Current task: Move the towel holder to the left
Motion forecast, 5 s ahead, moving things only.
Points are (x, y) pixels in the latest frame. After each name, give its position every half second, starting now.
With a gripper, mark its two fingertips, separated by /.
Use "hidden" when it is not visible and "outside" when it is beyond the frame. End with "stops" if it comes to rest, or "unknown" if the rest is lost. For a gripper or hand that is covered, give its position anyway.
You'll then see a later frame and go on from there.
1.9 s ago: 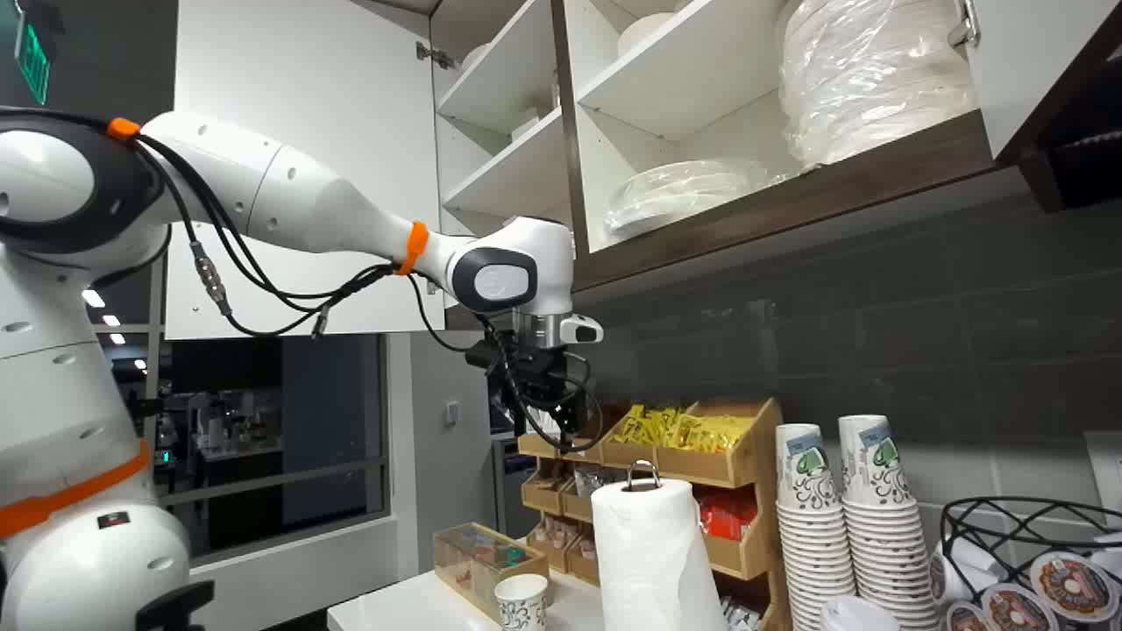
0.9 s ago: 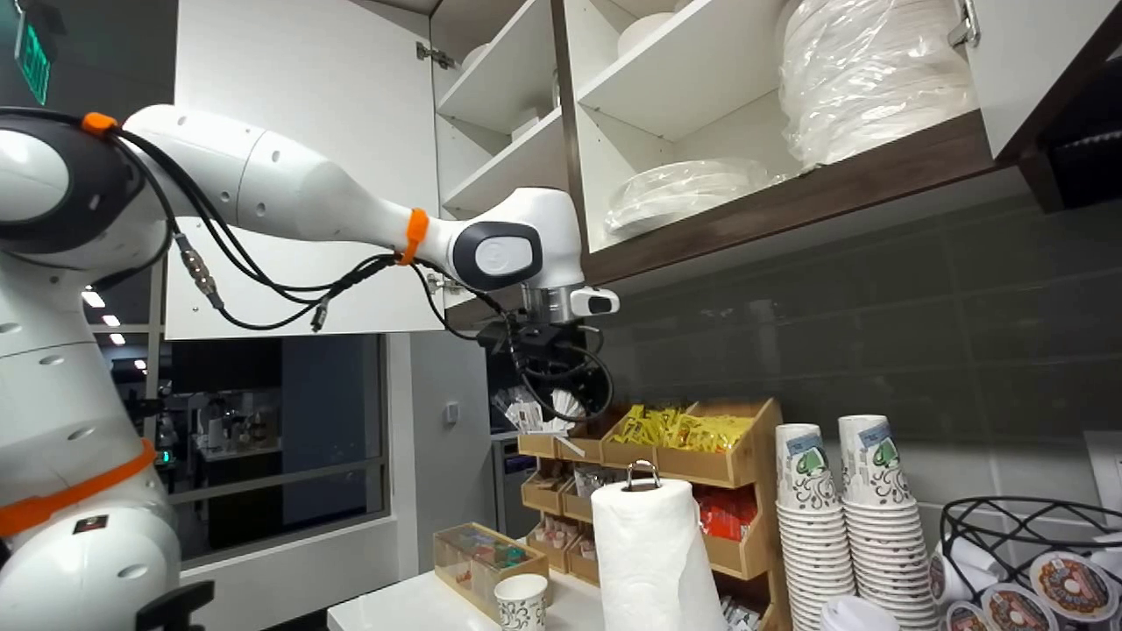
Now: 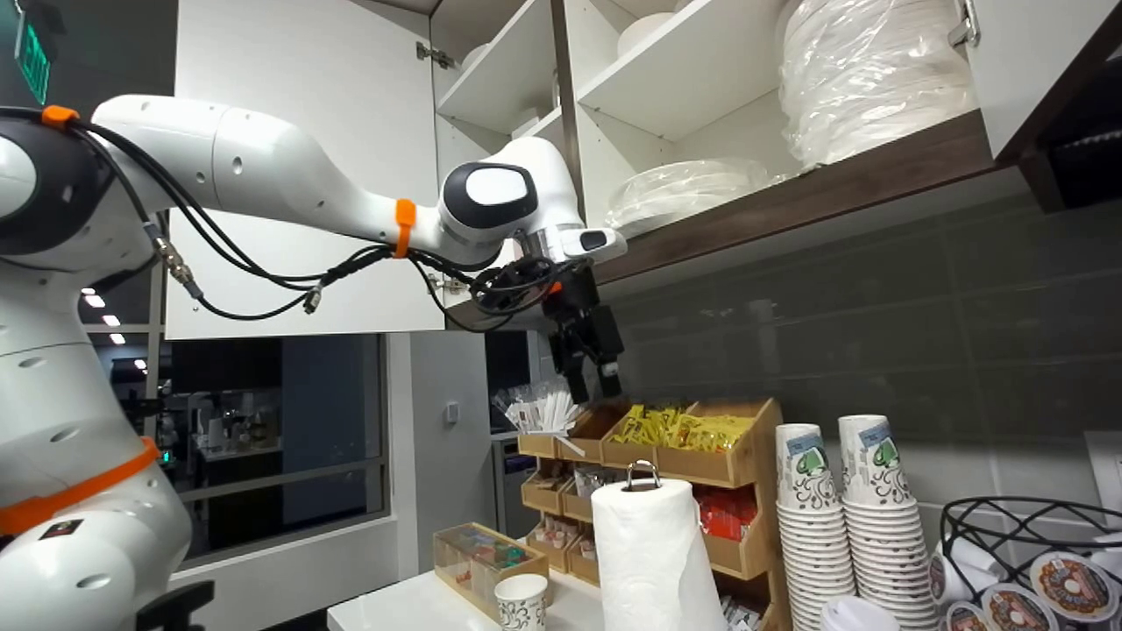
gripper: (614, 397)/(583, 403) (612, 397)/(586, 403) (602, 402)/(601, 402) (606, 423)/(618, 417) (610, 450)/(624, 440) (624, 451)/(638, 440) (636, 466)/(647, 456) (641, 480)/(649, 473) (648, 483)/(649, 482) (648, 482)/(649, 481) (638, 471)/(639, 470)

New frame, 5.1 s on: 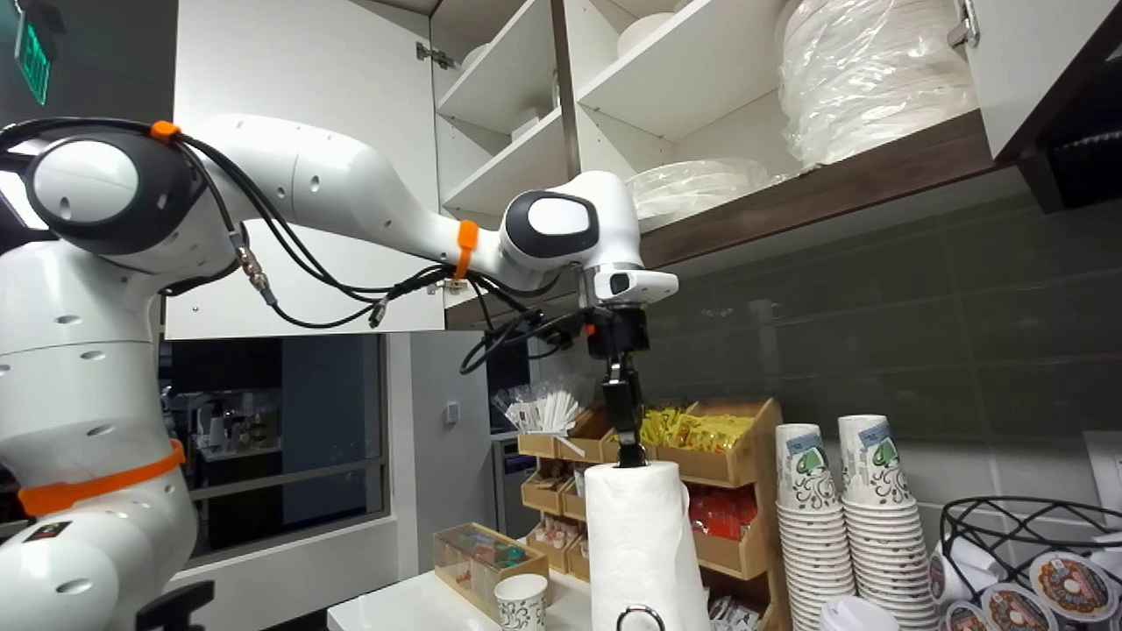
paper towel holder with roll: (643, 585) (628, 564) (613, 543) (601, 533) (592, 530) (582, 526) (581, 533) (583, 543) stops
gripper: (633, 465)/(634, 465) (620, 441)/(620, 441) (603, 422)/(603, 422) (584, 406)/(584, 406) (582, 411)/(581, 411) (572, 422)/(571, 422) (568, 431)/(567, 430) (572, 444)/(571, 443) (577, 446)/(575, 445) (583, 438)/(571, 432) (588, 414)/(571, 406)

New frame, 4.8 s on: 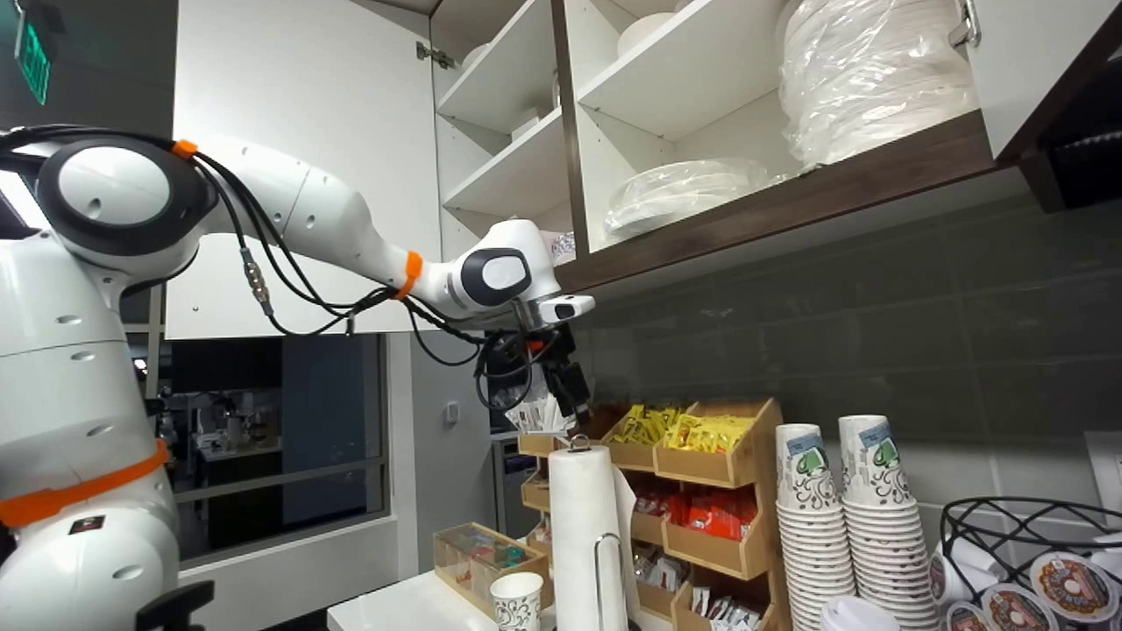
gripper: (586, 424)/(569, 416) (596, 406)/(584, 401) (629, 446)/(625, 443) (609, 585)/(614, 561) (613, 582)/(617, 558) outside/(603, 596) outside outside outside outside outside

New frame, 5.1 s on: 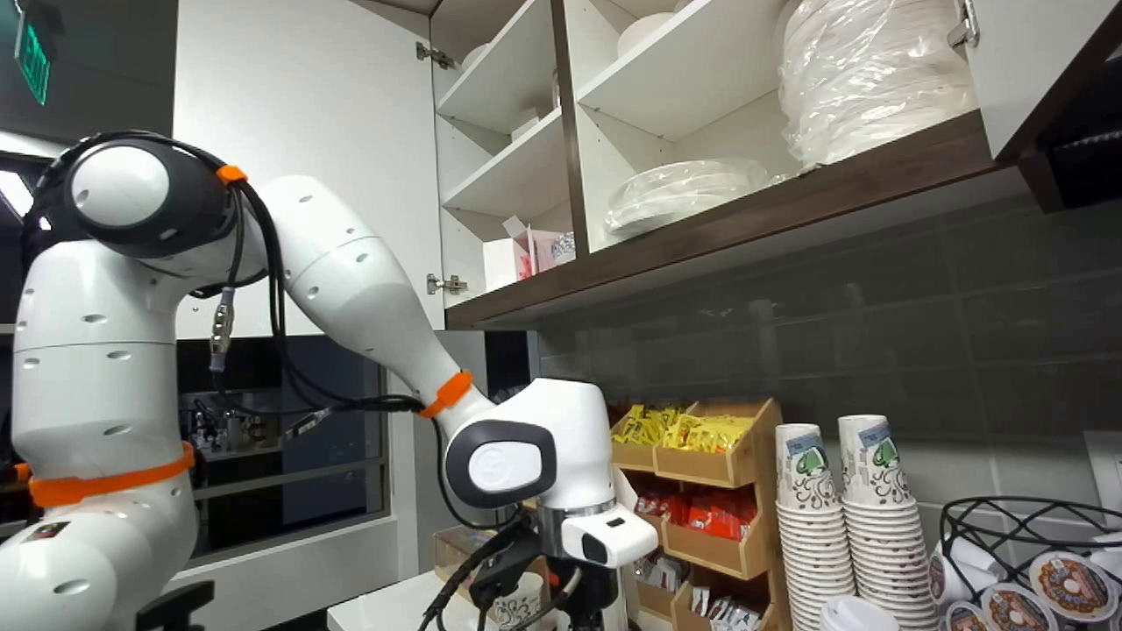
gripper: outside outside outside outside outside outside outside outside outside (709, 624)/(708, 621) (722, 626)/(721, 623)

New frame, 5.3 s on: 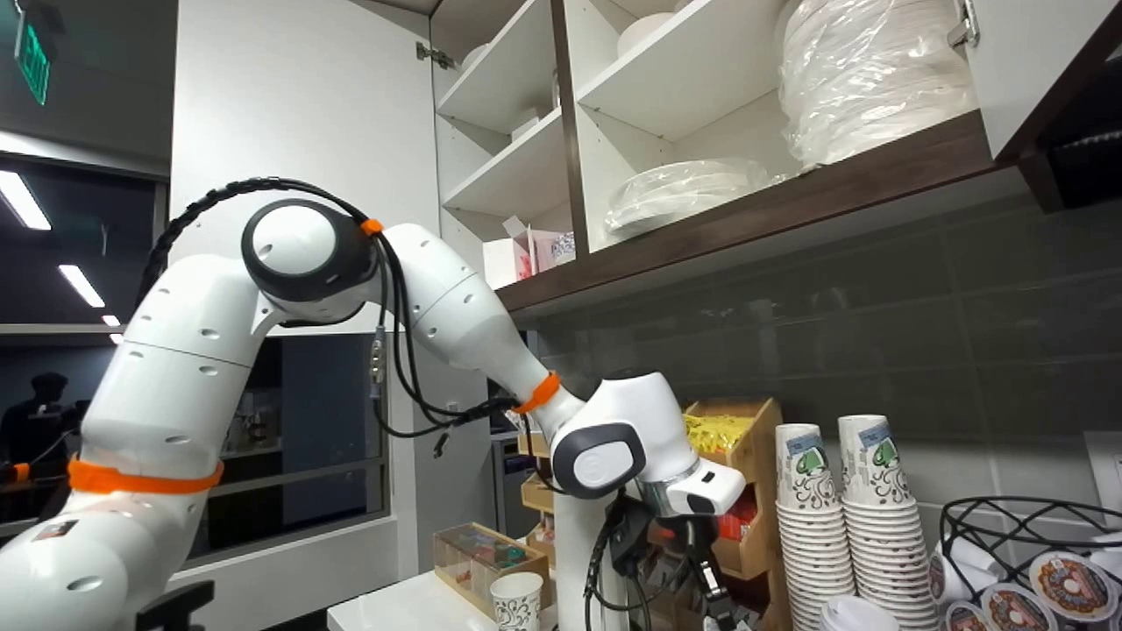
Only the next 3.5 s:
gripper: (726, 627)/(725, 625) (734, 628)/(732, 626) outside/(741, 622) outside/(742, 606) outside/(742, 603) outside/(731, 621) outside outside

